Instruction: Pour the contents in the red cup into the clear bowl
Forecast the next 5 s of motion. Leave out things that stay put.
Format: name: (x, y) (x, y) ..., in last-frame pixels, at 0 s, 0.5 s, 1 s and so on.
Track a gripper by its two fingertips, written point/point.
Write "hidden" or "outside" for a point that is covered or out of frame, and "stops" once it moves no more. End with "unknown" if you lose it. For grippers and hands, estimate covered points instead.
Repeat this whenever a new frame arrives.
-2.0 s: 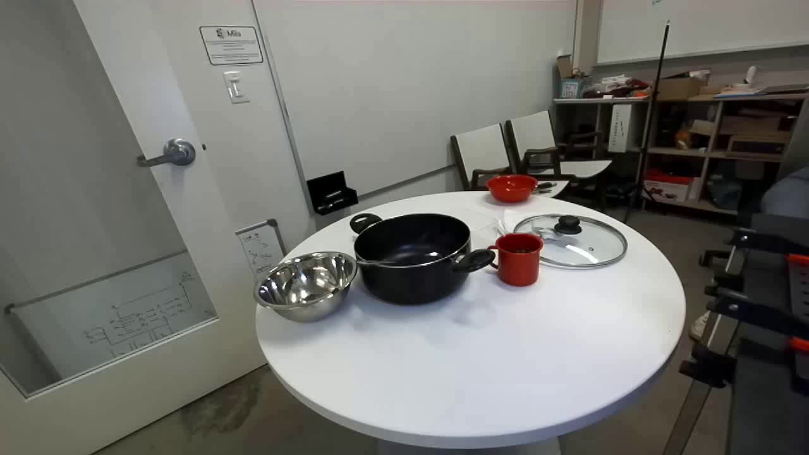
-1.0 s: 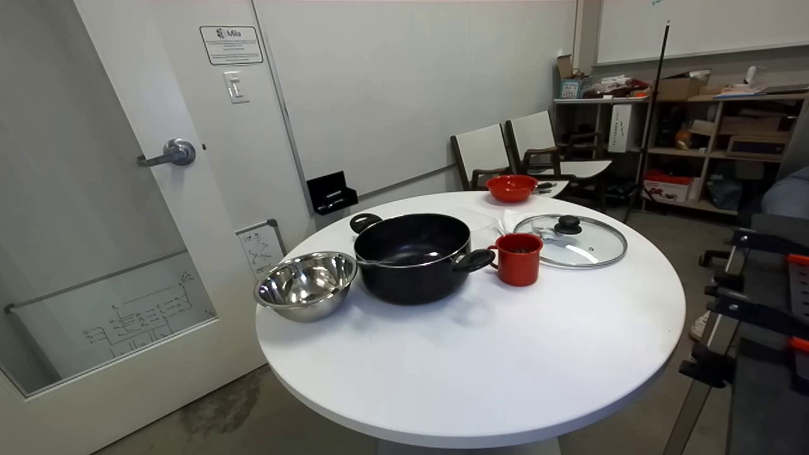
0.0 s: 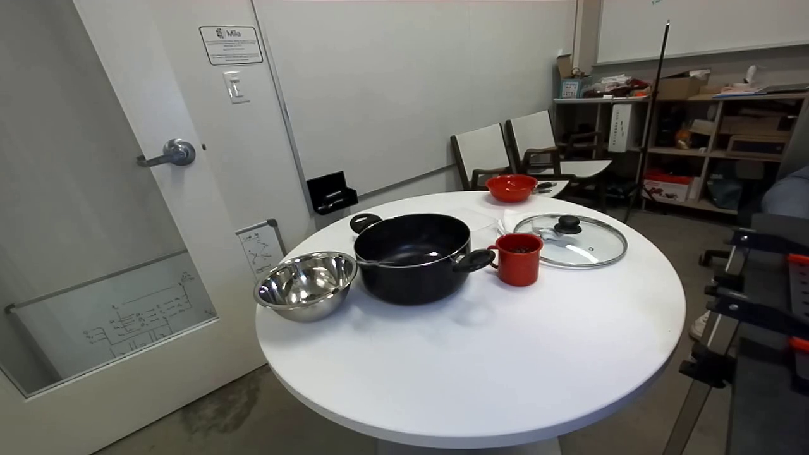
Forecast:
gripper: outside outside (551, 5)/(498, 9) (528, 70)/(479, 69) (540, 104)/(491, 102) (546, 133)/(497, 135) (565, 158)/(516, 162) (570, 167)/(519, 170) (570, 170)/(519, 174) (573, 210)/(529, 219) (553, 217)/(515, 222)

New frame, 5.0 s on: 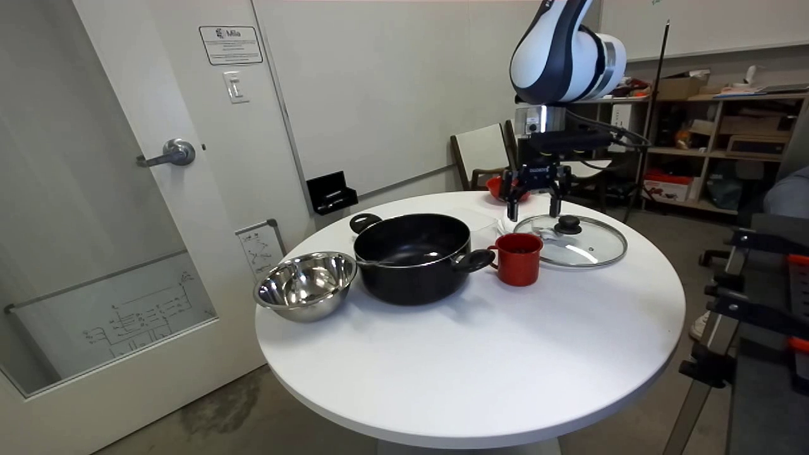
gripper: (553, 217)/(515, 222) (571, 216)/(542, 231) (559, 220)/(534, 236) (551, 211)/(526, 223) (545, 222)/(524, 234) (542, 227)/(521, 239) (539, 228)/(518, 241) (538, 236)/(520, 247) (537, 240)/(521, 251) (531, 247)/(524, 252) (528, 250)/(526, 251)

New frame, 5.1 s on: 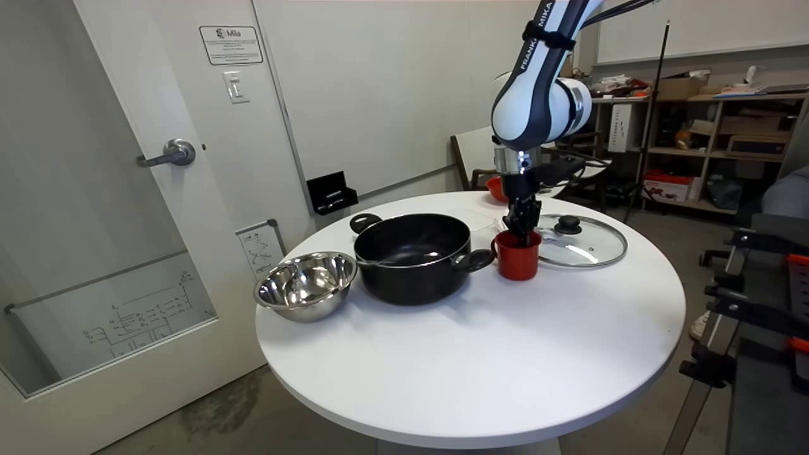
red cup: (516, 254) (517, 239) (518, 224) (516, 209) (498, 191) (494, 182) (490, 185) (482, 179) (487, 186) (483, 186) (480, 190)
gripper: (528, 249)/(526, 251) (539, 234)/(537, 236) (548, 223)/(546, 225) (529, 197)/(527, 199) (512, 180)/(510, 182) (509, 172)/(506, 174) (506, 176)/(503, 178) (497, 170)/(494, 172) (501, 177)/(498, 178) (497, 177)/(494, 179) (495, 183)/(492, 185)

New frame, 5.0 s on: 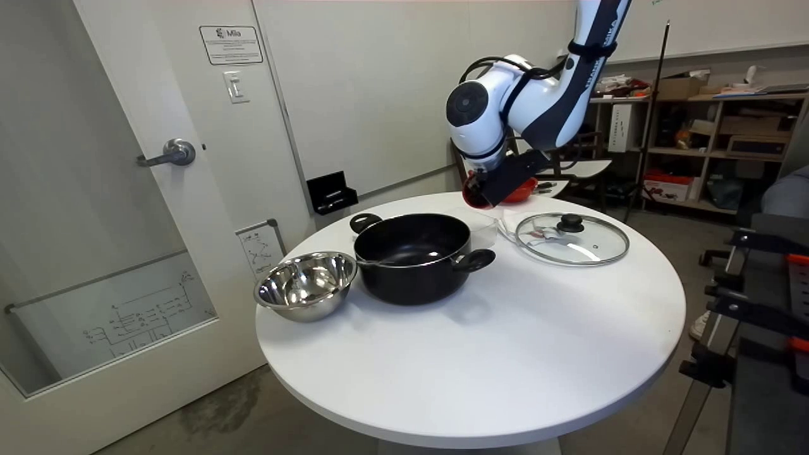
red cup: (480, 190) (475, 187) (471, 181) (472, 179) (474, 181) (475, 183) (477, 183) (476, 183) (473, 181) (468, 180) (462, 180)
gripper: (495, 183)/(492, 185) (489, 183)/(486, 185) (483, 174)/(480, 176) (482, 170)/(480, 173) (482, 175)/(480, 177) (483, 174)/(481, 176) (483, 174)/(482, 177) (483, 174)/(481, 177) (479, 172)/(477, 175) (473, 168)/(472, 170) (465, 171)/(464, 173)

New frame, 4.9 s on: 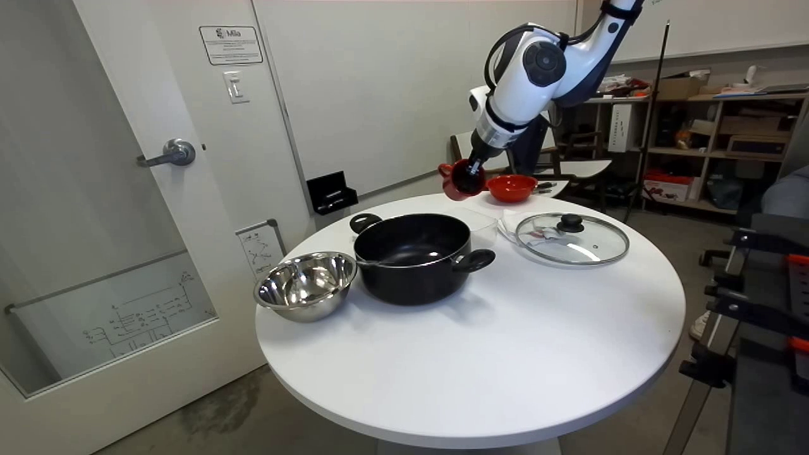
red cup: (463, 179) (454, 186) (448, 186) (443, 183) (439, 179) (444, 185) (443, 186) (448, 191) stops
gripper: (467, 170)/(466, 173) (455, 176)/(454, 179) (440, 176)/(439, 178) (433, 171)/(432, 174) (440, 167)/(439, 170) (448, 174)/(448, 177) (440, 173)/(439, 176) (448, 178)/(448, 181) stops

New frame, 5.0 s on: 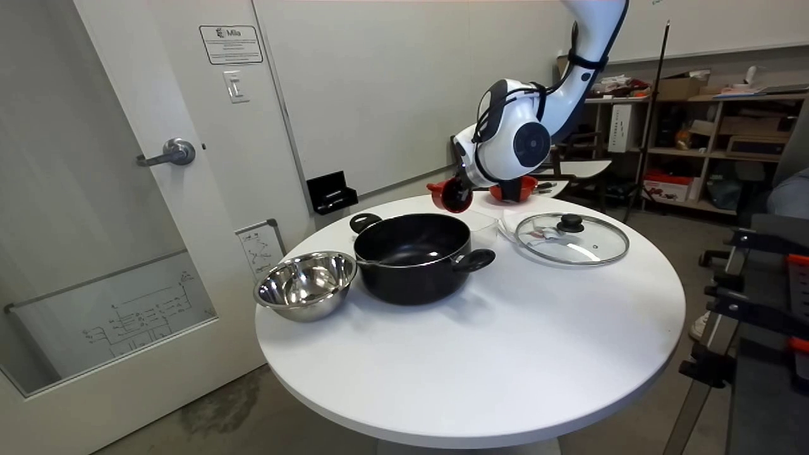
red cup: (451, 195) (453, 192) (458, 190) (462, 190) (466, 190) (468, 191) (464, 190) (459, 190) stops
gripper: (452, 182)/(451, 185) (453, 178)/(453, 181) (458, 175)/(457, 179) (459, 181)/(459, 184) (464, 180)/(463, 183) (470, 174)/(469, 178) (469, 173)/(468, 176) (463, 173)/(462, 176) stops

